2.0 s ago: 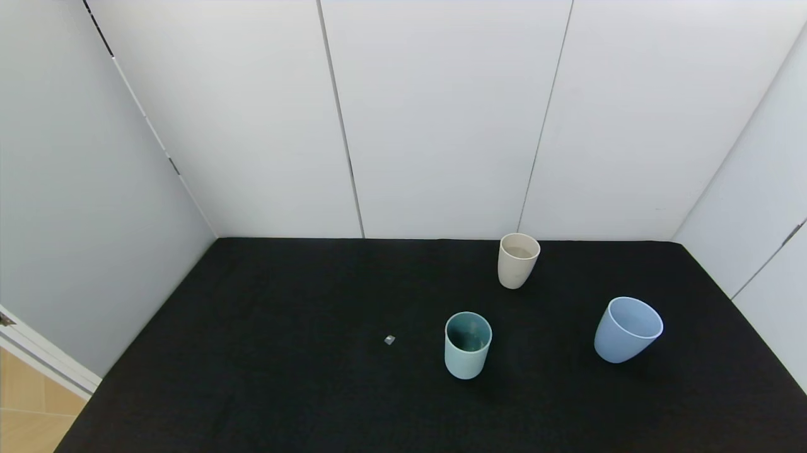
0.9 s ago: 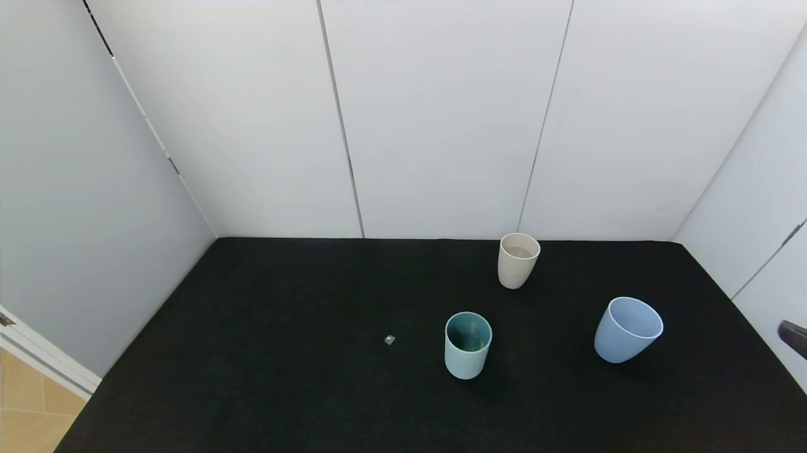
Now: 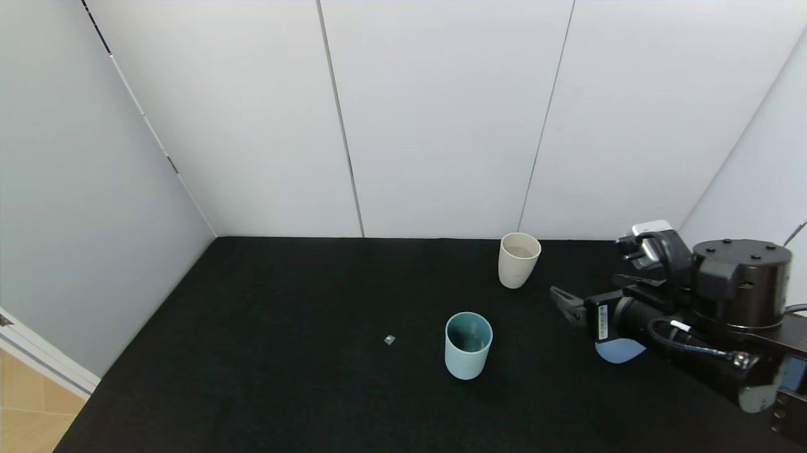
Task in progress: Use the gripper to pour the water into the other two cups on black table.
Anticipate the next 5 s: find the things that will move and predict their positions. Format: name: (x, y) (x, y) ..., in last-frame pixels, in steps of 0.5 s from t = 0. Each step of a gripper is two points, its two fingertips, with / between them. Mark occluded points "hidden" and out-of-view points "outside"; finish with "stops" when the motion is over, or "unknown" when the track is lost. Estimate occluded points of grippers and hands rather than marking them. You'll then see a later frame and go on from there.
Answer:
cream cup: (518, 260) (518, 260) (518, 260) (518, 260) (518, 260) (518, 260) (518, 258) (519, 252) (538, 228) (586, 210) (646, 223)
robot's right gripper: (556, 292)/(614, 279) (525, 289)/(576, 279) (505, 289)/(551, 280) (504, 276)/(548, 269) (503, 266)/(546, 261) (495, 263)/(537, 260) (500, 261)/(532, 258) (501, 256)/(532, 253) (516, 227)/(550, 225) (560, 206)/(599, 205) (620, 214)/(664, 213)

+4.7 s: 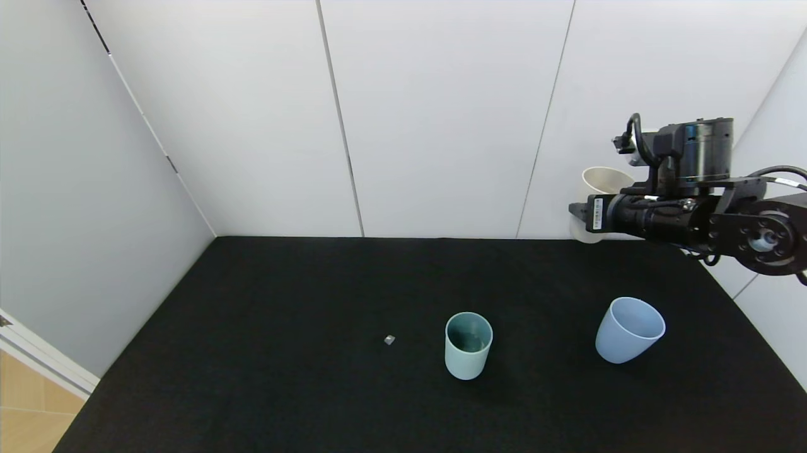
cream cup: (601, 204) (669, 232) (736, 260) (750, 289) (740, 304) (727, 306) (714, 306) (706, 304) (704, 302) (698, 300) (694, 295)
robot's right gripper: (577, 208)/(618, 207) (645, 222)/(691, 221) (708, 268)/(756, 260) (721, 310)/(769, 293) (712, 321)/(757, 300) (700, 313)/(742, 290) (695, 322)/(731, 296) (696, 322)/(729, 293) (699, 321)/(729, 288) (695, 321)/(722, 286) (693, 318)/(717, 281)

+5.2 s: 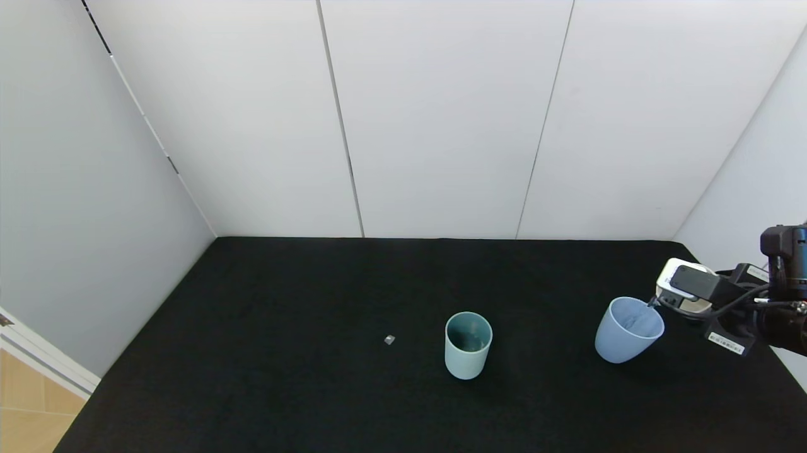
cream cup: (694, 293) (694, 290) (693, 289) (693, 291) (690, 295) (682, 300) (672, 300) (639, 275) (574, 268) (549, 276) (531, 286)
robot's right gripper: (693, 317)/(716, 279) (696, 313)/(718, 275) (694, 312)/(713, 272) (696, 312)/(715, 272) (688, 320)/(709, 281) (665, 324)/(691, 290) (662, 323)/(690, 288) (621, 301)/(650, 262) (560, 290)/(590, 250) (533, 300)/(560, 261) (518, 312)/(542, 273)

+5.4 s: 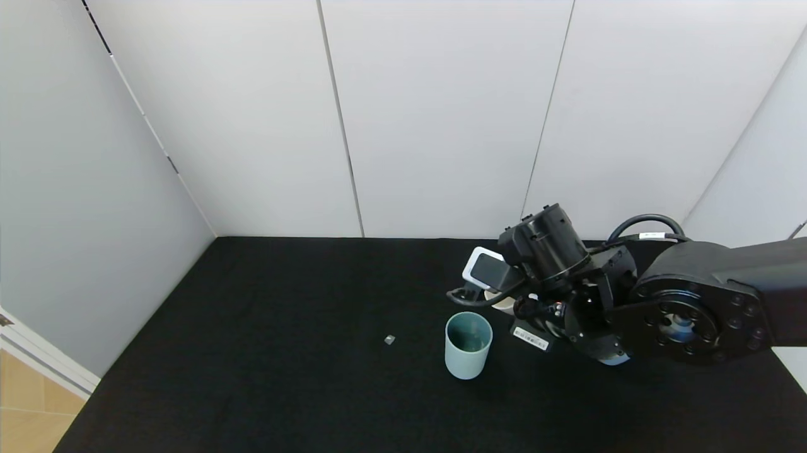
cream cup: (517, 294) (509, 304) hidden hidden hidden hidden hidden hidden (505, 310) (519, 282) (531, 273)
robot's right gripper: (517, 314)/(539, 273) (514, 325)/(532, 283) (516, 327)/(531, 283) (518, 326)/(531, 282) (526, 329)/(536, 284) (527, 327)/(535, 281) (522, 326)/(529, 280) (518, 325)/(529, 280) (505, 331)/(527, 289) (511, 301)/(548, 269) (540, 268)/(580, 251)

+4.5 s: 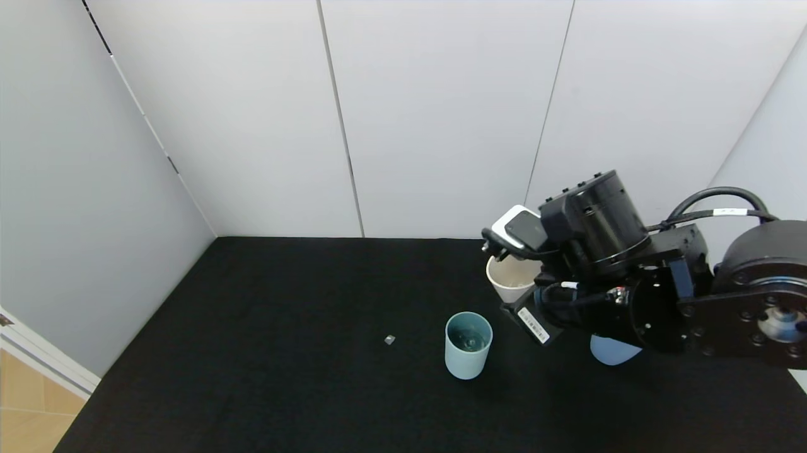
cream cup: (518, 283) (530, 274) (542, 264) (549, 259) (541, 270) (539, 277) (536, 283) stops
robot's right gripper: (510, 304)/(546, 272) (539, 267)/(579, 249) (543, 272)/(583, 262) (527, 262)/(561, 256) (521, 275)/(553, 271) (520, 283)/(552, 278) (516, 284)/(552, 279) (515, 284)/(556, 278) (522, 265)/(567, 260) (534, 240)/(585, 237) (554, 230)/(614, 226)

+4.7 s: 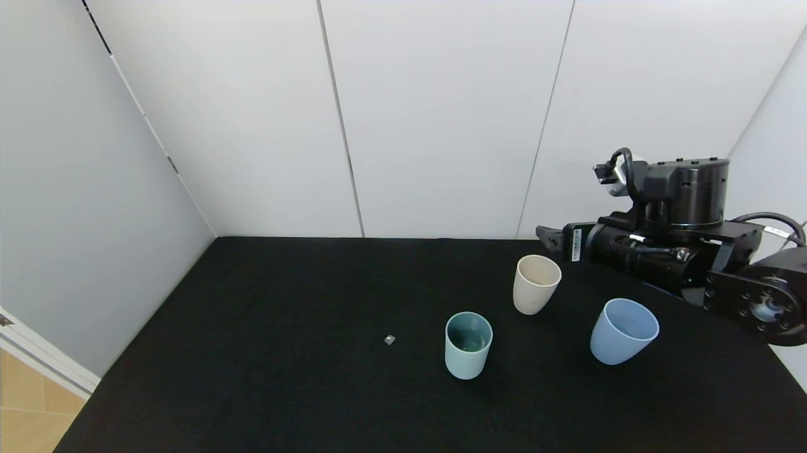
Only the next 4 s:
robot's right gripper: (542, 231)/(597, 227) (584, 236)/(651, 231) (720, 288)/outside outside outside outside outside outside outside

